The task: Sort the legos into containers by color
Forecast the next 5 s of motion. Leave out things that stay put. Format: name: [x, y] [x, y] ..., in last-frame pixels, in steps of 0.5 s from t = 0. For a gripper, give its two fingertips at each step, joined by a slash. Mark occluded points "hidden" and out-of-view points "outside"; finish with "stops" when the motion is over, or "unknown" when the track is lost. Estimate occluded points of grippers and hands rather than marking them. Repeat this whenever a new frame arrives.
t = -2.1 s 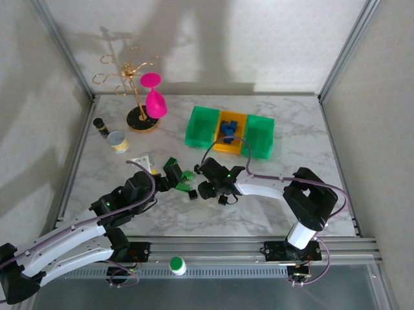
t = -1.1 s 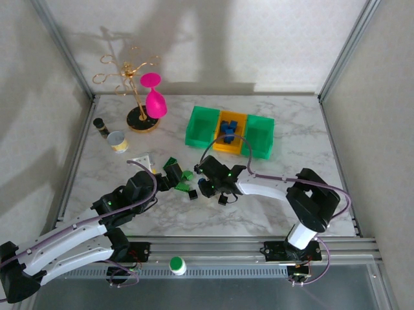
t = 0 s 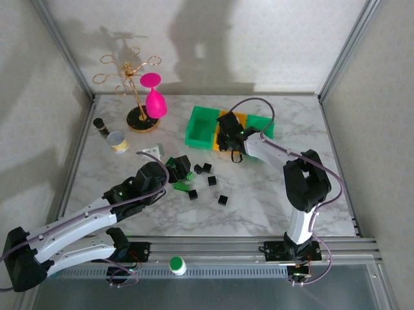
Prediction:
robot's left gripper: [162, 161]/[184, 156] [163, 161]/[185, 156] [163, 160]/[185, 156] [160, 159]/[181, 155] [149, 168]/[170, 162] [144, 170]/[165, 164] [141, 170]/[163, 163] [141, 170]/[163, 163] [141, 170]/[163, 163] [146, 164]/[167, 158] [163, 157]/[186, 153]
robot's right gripper: [224, 143]/[229, 143] [227, 137]/[231, 137] [225, 133]/[234, 133] [215, 143]/[228, 142] [190, 175]/[204, 169] [181, 192]/[193, 184] [179, 190]/[187, 183] [180, 189]/[186, 184] [180, 184]/[184, 181] [209, 150]/[215, 149] [251, 138]/[256, 139]

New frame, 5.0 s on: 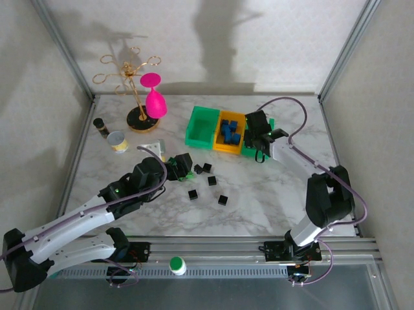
robot's left gripper: [164, 157]/[187, 154] [169, 157]/[191, 154] [169, 157]/[191, 154] [168, 155]/[191, 153] [155, 163]/[176, 158] [146, 168]/[167, 161] [145, 168]/[166, 161] [145, 168]/[166, 161] [146, 168]/[168, 161] [149, 163]/[171, 157] [161, 159]/[184, 155]
robot's right gripper: [252, 138]/[257, 139] [255, 137]/[261, 138] [255, 138]/[262, 139] [252, 125]/[259, 126] [202, 153]/[212, 150] [187, 177]/[198, 173] [186, 179]/[197, 175] [184, 174]/[193, 171] [186, 174]/[193, 171] [209, 147]/[218, 147] [256, 137]/[265, 139]

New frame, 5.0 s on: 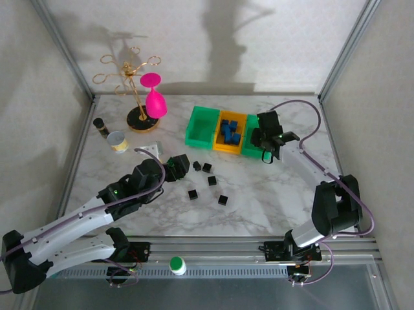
robot's left gripper: [161, 159]/[184, 155] [164, 158]/[187, 155] [165, 159]/[187, 155] [162, 158]/[185, 154] [150, 164]/[172, 159] [142, 167]/[164, 160] [138, 168]/[159, 159] [139, 168]/[160, 160] [141, 167]/[163, 160] [156, 162]/[179, 158] [166, 159]/[189, 157]
robot's right gripper: [256, 137]/[264, 139] [254, 138]/[262, 140] [253, 137]/[262, 139] [238, 131]/[249, 132] [191, 163]/[203, 160] [173, 173]/[187, 170] [174, 172]/[187, 170] [181, 173]/[188, 171] [187, 156]/[195, 156] [238, 139]/[246, 140] [256, 137]/[264, 140]

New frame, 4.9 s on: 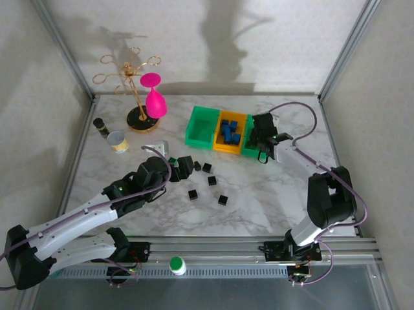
robot's left gripper: [165, 159]/[188, 157] [167, 159]/[189, 157] [167, 159]/[189, 157] [158, 161]/[180, 157] [146, 168]/[168, 162] [141, 168]/[162, 161] [141, 169]/[163, 162] [140, 169]/[162, 162] [142, 169]/[164, 162] [155, 164]/[178, 160] [165, 161]/[188, 159]
robot's right gripper: [256, 136]/[264, 139] [254, 137]/[262, 139] [253, 132]/[262, 134] [212, 143]/[224, 143] [170, 165]/[184, 163] [163, 165]/[178, 163] [171, 166]/[182, 164] [176, 165]/[182, 164] [182, 154]/[187, 153] [227, 139]/[233, 140] [256, 140]/[261, 141]

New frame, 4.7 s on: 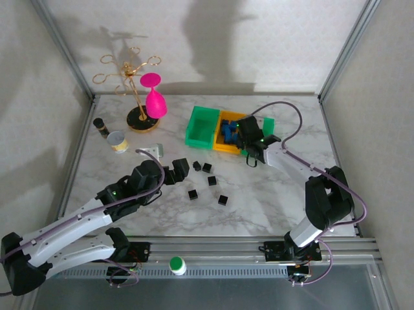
robot's left gripper: [161, 162]/[184, 159] [165, 161]/[188, 158] [165, 161]/[188, 158] [167, 163]/[190, 161] [179, 178]/[200, 176] [186, 197]/[203, 197] [189, 195]/[204, 194] [188, 191]/[199, 189] [190, 192]/[198, 191] [191, 187]/[198, 186] [189, 161]/[197, 160]
robot's right gripper: [244, 139]/[249, 140] [257, 141]/[262, 142] [254, 136]/[262, 137] [247, 130]/[257, 132] [228, 156]/[245, 157] [229, 175]/[249, 175] [229, 175]/[249, 175] [229, 176]/[249, 176] [229, 175]/[249, 176] [230, 173]/[250, 174] [232, 166]/[253, 168]

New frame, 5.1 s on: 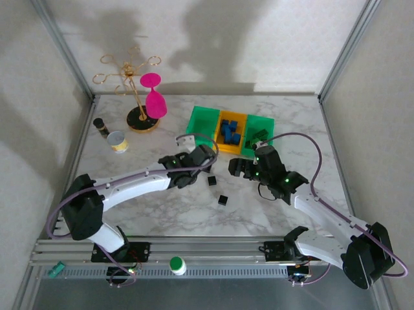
robot's left gripper: [188, 156]/[196, 154] [193, 127]/[200, 126] [196, 126]/[203, 126] [196, 127]/[205, 126] [194, 118]/[204, 117] [190, 146]/[202, 144] [187, 159]/[201, 156] [191, 164]/[201, 162] [193, 164]/[200, 162] [193, 161]/[198, 160] [193, 129]/[198, 128]
robot's right gripper: [233, 164]/[253, 167] [236, 157]/[256, 163] [237, 157]/[257, 163] [237, 157]/[257, 162] [235, 157]/[255, 162] [231, 167]/[250, 170] [230, 169]/[248, 171] [230, 168]/[249, 171] [230, 169]/[249, 172] [229, 167]/[247, 170] [226, 157]/[244, 161]

